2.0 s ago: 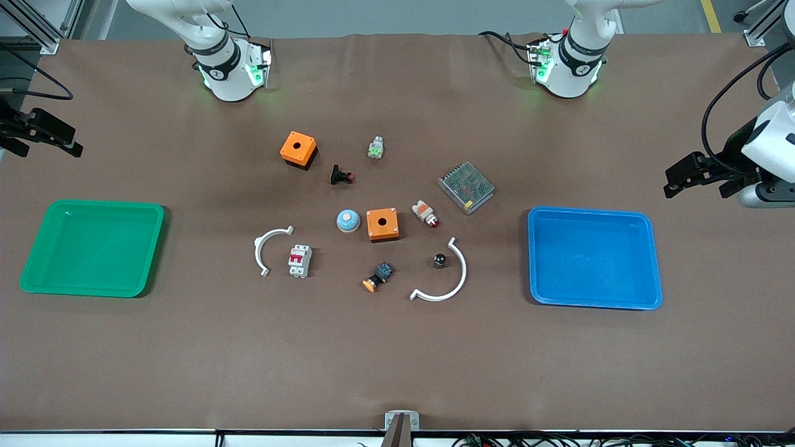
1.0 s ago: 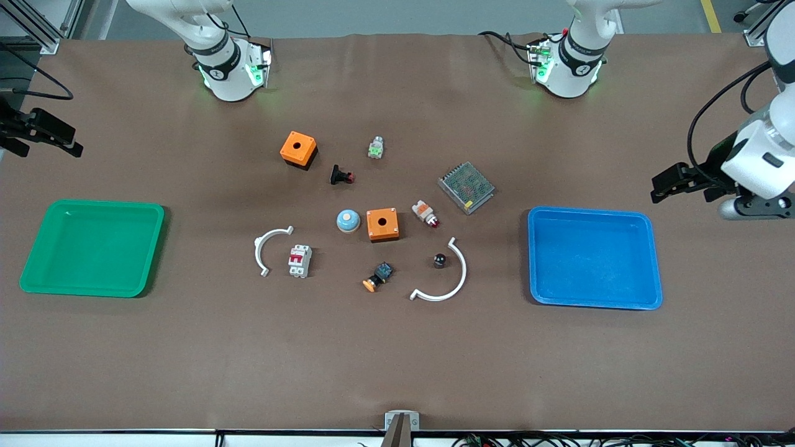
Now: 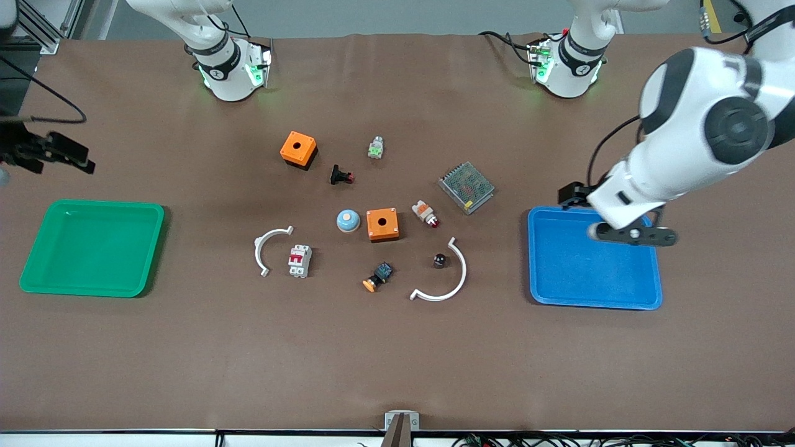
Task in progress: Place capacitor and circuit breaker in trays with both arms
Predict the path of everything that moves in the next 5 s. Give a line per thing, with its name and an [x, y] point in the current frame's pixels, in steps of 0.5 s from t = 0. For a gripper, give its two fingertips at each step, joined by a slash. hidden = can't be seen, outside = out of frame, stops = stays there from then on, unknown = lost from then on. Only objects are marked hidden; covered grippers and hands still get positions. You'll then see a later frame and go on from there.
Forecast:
white and red circuit breaker: [299, 261] [299, 261] [299, 261] [299, 261] [299, 261] [299, 261] [299, 261] [297, 262] [256, 265] [156, 263] [101, 258]
robot's left gripper: [566, 207]/[611, 211] [502, 216]/[543, 222] [465, 240]/[503, 238] [463, 249]/[500, 247] [460, 253]/[495, 249] [448, 254]/[482, 246] [430, 255]/[463, 246] [425, 255]/[458, 246] [427, 261]/[454, 252] [432, 263]/[450, 257] [434, 264]/[449, 259]
robot's right gripper: [44, 169]/[92, 169] [87, 211]/[129, 212] [171, 225]/[209, 228] [246, 234]/[281, 237] [266, 248]/[299, 252] [274, 252]/[306, 255] [285, 254]/[317, 257] [294, 258]/[308, 260] [266, 260]/[280, 263] [158, 254]/[174, 256] [88, 251]/[104, 251]

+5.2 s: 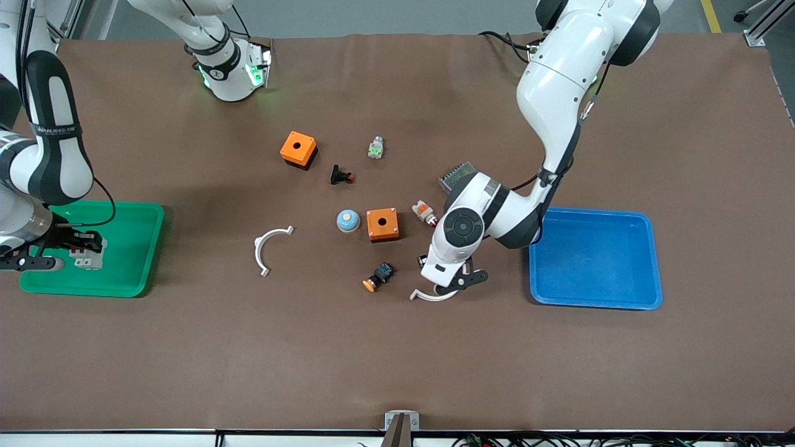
small black capacitor: hidden hidden [430, 263] [458, 261] [509, 253] [559, 247] [582, 252] [594, 257] [592, 262] stops
robot's left gripper: [433, 264]/[449, 259] [435, 264]/[446, 259] [437, 266]/[448, 261] [466, 261]/[478, 257] [515, 251]/[528, 248] [568, 249]/[581, 247] [592, 252]/[605, 250] [596, 260]/[608, 258] [590, 266]/[602, 265] [589, 267]/[603, 265] [600, 258]/[636, 253]
robot's right gripper: [83, 249]/[99, 249] [93, 246]/[107, 246] [92, 244]/[105, 244] [96, 244]/[109, 244] [86, 246]/[116, 246] [57, 249]/[95, 244] [86, 237]/[126, 237] [73, 208]/[115, 206] [77, 209]/[121, 206] [53, 211]/[100, 209] [49, 193]/[96, 190]

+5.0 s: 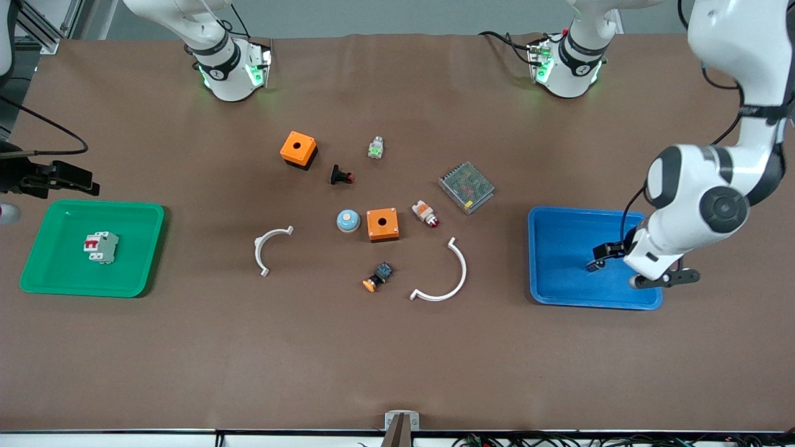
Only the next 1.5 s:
robot's left gripper: [600, 258]/[636, 253] [634, 215]/[674, 210] [669, 160]/[716, 156] [685, 140]/[736, 136]
robot's right gripper: [49, 193]/[96, 190] [27, 173]/[75, 172] [34, 163]/[81, 159] [31, 152]/[79, 148]

